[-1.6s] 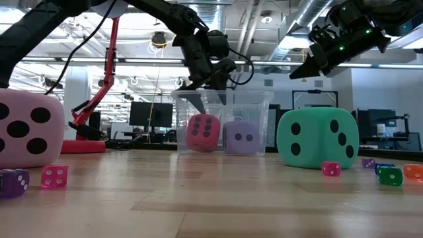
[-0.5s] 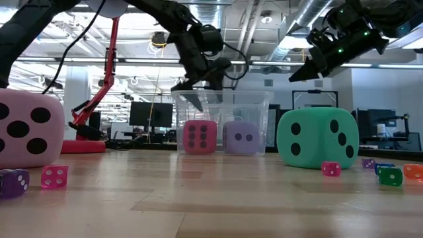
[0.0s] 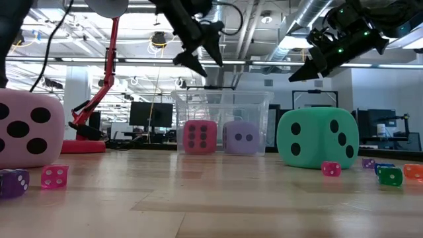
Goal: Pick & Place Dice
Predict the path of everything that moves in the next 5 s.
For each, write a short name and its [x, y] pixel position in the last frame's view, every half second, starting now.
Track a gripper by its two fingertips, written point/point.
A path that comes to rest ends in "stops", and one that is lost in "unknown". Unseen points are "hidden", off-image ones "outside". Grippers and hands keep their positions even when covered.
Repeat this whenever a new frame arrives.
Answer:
red foam die: [200, 137] [200, 137] [200, 137] [200, 137] [200, 137] [200, 137] [200, 137] [199, 137] [195, 136] [191, 135] [185, 133]
clear plastic bin: [222, 122] [222, 122] [222, 122] [222, 122] [222, 122] [222, 122] [222, 122] [222, 122] [219, 120] [216, 118] [212, 115]
robot's left gripper: [208, 75]/[222, 64] [198, 58]/[210, 47] [164, 55]/[169, 44] [149, 47]/[152, 38] [147, 48]/[150, 41] [147, 52]/[149, 43] stops
robot's right gripper: [288, 81]/[288, 81] [288, 80]/[288, 80] [284, 74]/[284, 74] [265, 56]/[265, 56] [237, 65]/[237, 65] [224, 75]/[223, 78] [221, 95]/[221, 96] [227, 100]/[226, 100] [230, 103]/[229, 103] [228, 98]/[227, 98] [226, 90]/[226, 91]

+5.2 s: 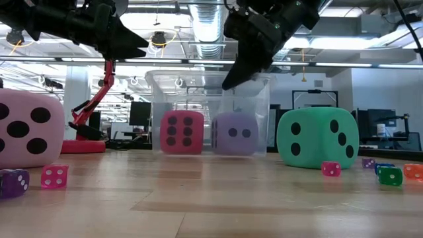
robot's left gripper: [147, 53]/[149, 45] [146, 56]/[148, 48] [146, 56]/[148, 48] [147, 52]/[149, 46] [136, 51]/[136, 46] [124, 57]/[122, 51] [124, 61]/[122, 54] [125, 65]/[124, 59] stops
robot's right gripper: [223, 87]/[223, 88] [219, 81]/[220, 84] [216, 65]/[216, 74] [244, 48]/[246, 57] [280, 28]/[280, 28] [302, 37]/[302, 37] [301, 57]/[301, 57] [316, 66]/[316, 66] [313, 70]/[313, 70] [307, 79]/[307, 79] [298, 61]/[298, 61]

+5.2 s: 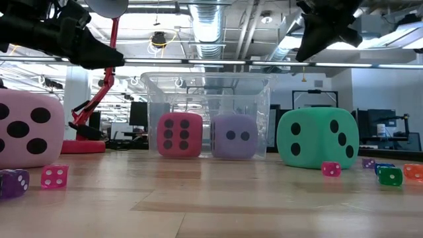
large green foam die: [318, 138] [318, 138] [318, 138] [318, 138] [318, 138] [317, 138] [316, 138] [316, 138] [316, 138] [317, 138] [309, 131]
robot's right gripper: [298, 61]/[298, 61] [298, 59]/[313, 71] [300, 60]/[325, 77] [293, 79]/[318, 96] [297, 91]/[322, 107] [294, 106]/[320, 117] [291, 117]/[319, 125] [292, 123]/[321, 130] [294, 139]/[326, 143] [295, 138]/[325, 142] [284, 135]/[311, 140]

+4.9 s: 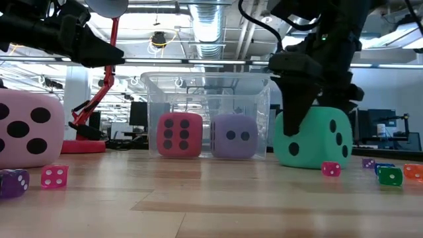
large green foam die: [313, 138] [294, 104] [263, 31] [235, 16] [229, 36] [223, 57] [213, 58] [208, 52] [207, 52] [208, 56] [210, 61]
robot's left gripper: [126, 62]/[125, 56] [126, 62]/[125, 56] [126, 62]/[125, 56] [126, 62]/[125, 56] [126, 62]/[125, 56] [126, 62]/[125, 56] [126, 62]/[125, 56] [126, 62]/[125, 56] [128, 48]/[128, 33] [133, 51]/[134, 35] [146, 58]/[149, 44]
robot's right gripper: [286, 136]/[315, 140] [275, 100]/[293, 115] outside/[257, 30] [228, 14]/[229, 29] [213, 55]/[218, 61] [217, 65]/[221, 72] [209, 53]/[209, 61] [203, 48]/[205, 57] [202, 47]/[204, 56] [202, 47]/[204, 56] [206, 56]/[207, 63]

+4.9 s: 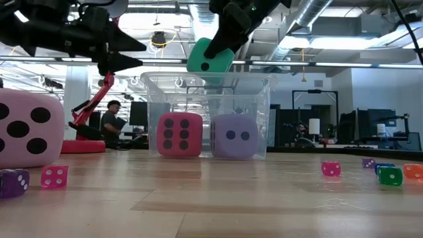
large green foam die: [210, 61] [211, 63] [219, 70] [221, 83] [222, 93] [217, 87] [218, 89] [218, 85] [217, 85] [216, 87] [213, 91]
robot's left gripper: [144, 62]/[147, 48] [151, 60]/[155, 45] [177, 43]/[180, 30] [202, 40]/[206, 30] [205, 50]/[208, 42] [216, 62]/[220, 56] [219, 68]/[223, 64] [215, 70]/[218, 67] [210, 76]/[212, 74] [209, 79]/[211, 76] [211, 73]/[213, 71]
robot's right gripper: [205, 56]/[207, 63] [206, 58]/[209, 65] [214, 66]/[216, 72] [216, 84]/[216, 88] [214, 87]/[214, 90] [212, 84]/[210, 86] [213, 85]/[211, 87] [211, 80]/[209, 82] [209, 77]/[207, 81] [208, 76]/[206, 80] [202, 74]/[201, 78]

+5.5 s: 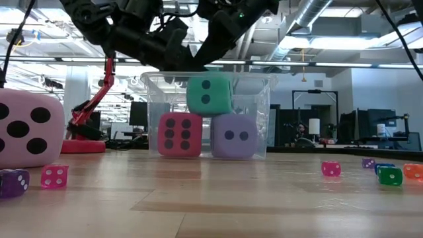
large green foam die: [210, 95] [210, 95] [210, 95] [210, 95] [210, 95] [210, 95] [210, 95] [210, 95] [210, 93] [203, 89] [194, 84]
robot's left gripper: [209, 79]/[211, 77] [201, 54]/[202, 51] [182, 55]/[182, 51] [182, 54]/[182, 50] [179, 60]/[179, 57] [184, 80]/[184, 78] [183, 82]/[183, 80] [186, 85]/[187, 83] [191, 85]/[191, 83] [191, 77]/[191, 75] [182, 66]/[181, 63]
robot's right gripper: [195, 62]/[196, 67] [218, 54]/[217, 61] [223, 48]/[223, 61] [231, 52]/[230, 65] [233, 61]/[232, 64] [238, 66]/[238, 66] [238, 81]/[238, 81] [238, 89]/[238, 89] [234, 85]/[234, 85] [227, 78]/[227, 78] [214, 72]/[214, 72]

